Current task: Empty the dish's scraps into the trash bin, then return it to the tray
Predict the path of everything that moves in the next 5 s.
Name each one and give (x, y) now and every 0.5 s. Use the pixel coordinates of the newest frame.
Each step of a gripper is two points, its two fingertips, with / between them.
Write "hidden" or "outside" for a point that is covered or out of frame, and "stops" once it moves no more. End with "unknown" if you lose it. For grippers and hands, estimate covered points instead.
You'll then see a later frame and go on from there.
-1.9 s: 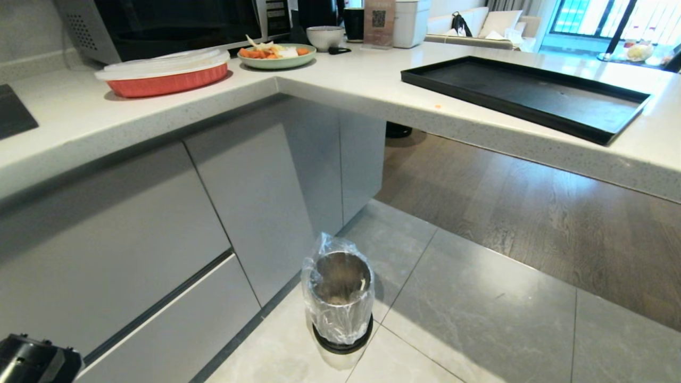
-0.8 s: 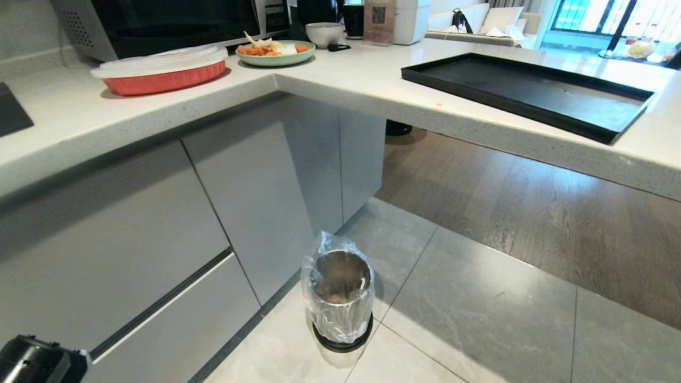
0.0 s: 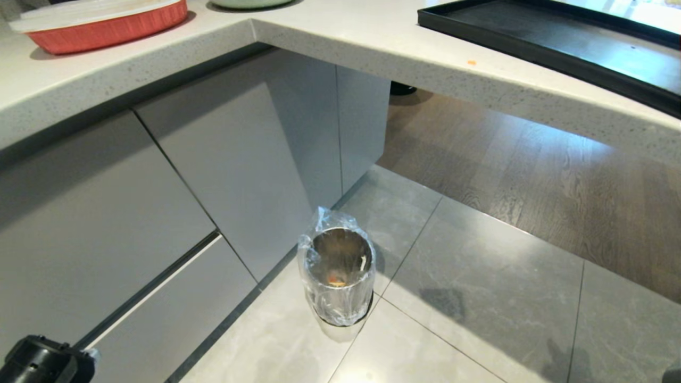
light blue bowl: hidden hidden hidden hidden (165, 382) (160, 382) (156, 382) (160, 366) (173, 340) (188, 312) (215, 275)
carrot and cabbage scraps: hidden hidden hidden hidden (168, 382) hidden (170, 382) (179, 366) (191, 339) (205, 310) (230, 273)
robot's left gripper: outside outside outside outside outside outside outside (123, 381)/(125, 380) (137, 332)/(140, 332) (158, 303)/(161, 304) (194, 266)/(196, 267)

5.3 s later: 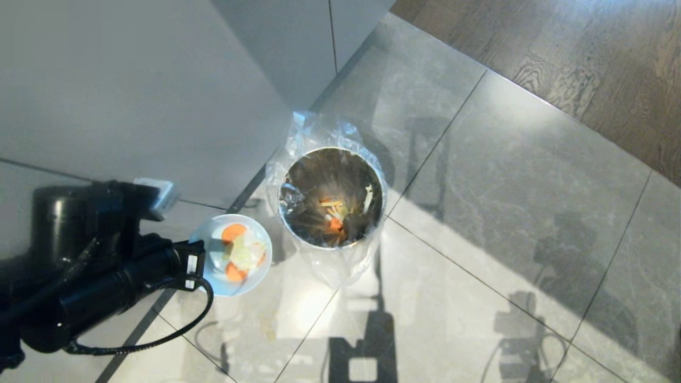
light blue bowl: (229, 255) (236, 213) (267, 198) (299, 197) (309, 194) (303, 182) (292, 180) (300, 183) (315, 166) (312, 154) (309, 154)
carrot and cabbage scraps: (243, 253) (247, 212) (276, 197) (306, 194) (314, 189) (311, 182) (303, 184) (313, 184) hidden (306, 157) (306, 158)
robot's left gripper: (201, 246)/(203, 247) (206, 205)/(208, 205) (246, 182)/(248, 182) (283, 180)/(285, 181) (296, 171)/(297, 173) (296, 153)/(297, 155) (300, 150)/(300, 152) (308, 148)/(308, 151) (331, 141)/(331, 144) (331, 124)/(329, 125) (330, 143)/(329, 145)

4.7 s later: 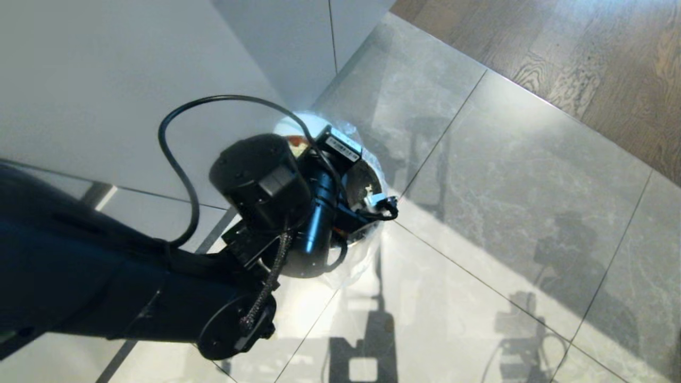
light blue bowl: (310, 152) (308, 155) (309, 142) (311, 105) (306, 73) (307, 85) (276, 128) (293, 177) (292, 229) (299, 223) (298, 233)
carrot and cabbage scraps: (306, 157) (306, 159) (313, 173) (332, 206) stops
robot's left gripper: (335, 132)/(334, 134) (331, 138)/(329, 139) (344, 116)/(343, 117) (350, 81)/(349, 83) (354, 55)/(352, 58) (353, 65)/(351, 67) (313, 105)/(312, 107) (310, 149)/(310, 152) (307, 216)/(307, 218) (297, 194)/(298, 196) (279, 197)/(280, 199)

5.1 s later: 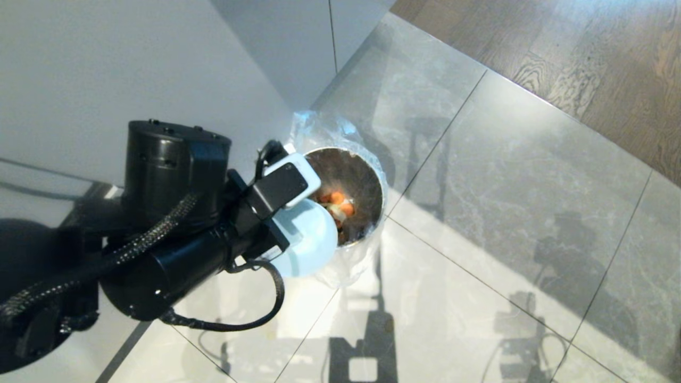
light blue bowl: (297, 238) (274, 247) (251, 255) (224, 270) (190, 302) (141, 348) (123, 382) (124, 382) (105, 382) (93, 382) (93, 382)
robot's left gripper: (280, 205)/(281, 207) (273, 225)/(275, 226) (237, 227)/(239, 228) (198, 244)/(200, 246) (167, 270)/(169, 272) (107, 327)/(109, 328) outside outside outside outside outside

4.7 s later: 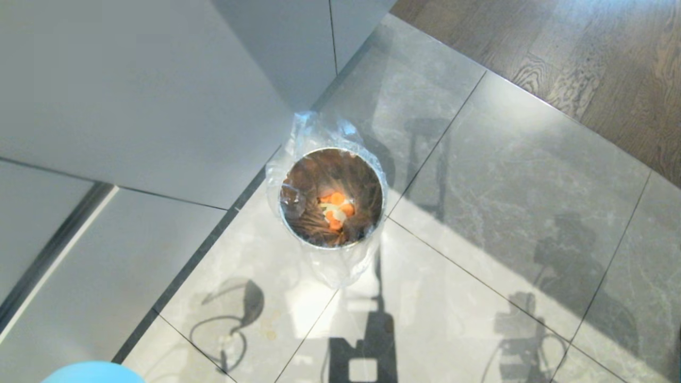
carrot and cabbage scraps: (336, 210) (336, 210) (336, 210) (336, 210) (336, 210) (337, 223) (337, 236) (337, 250) (338, 263) (338, 277) (339, 291)

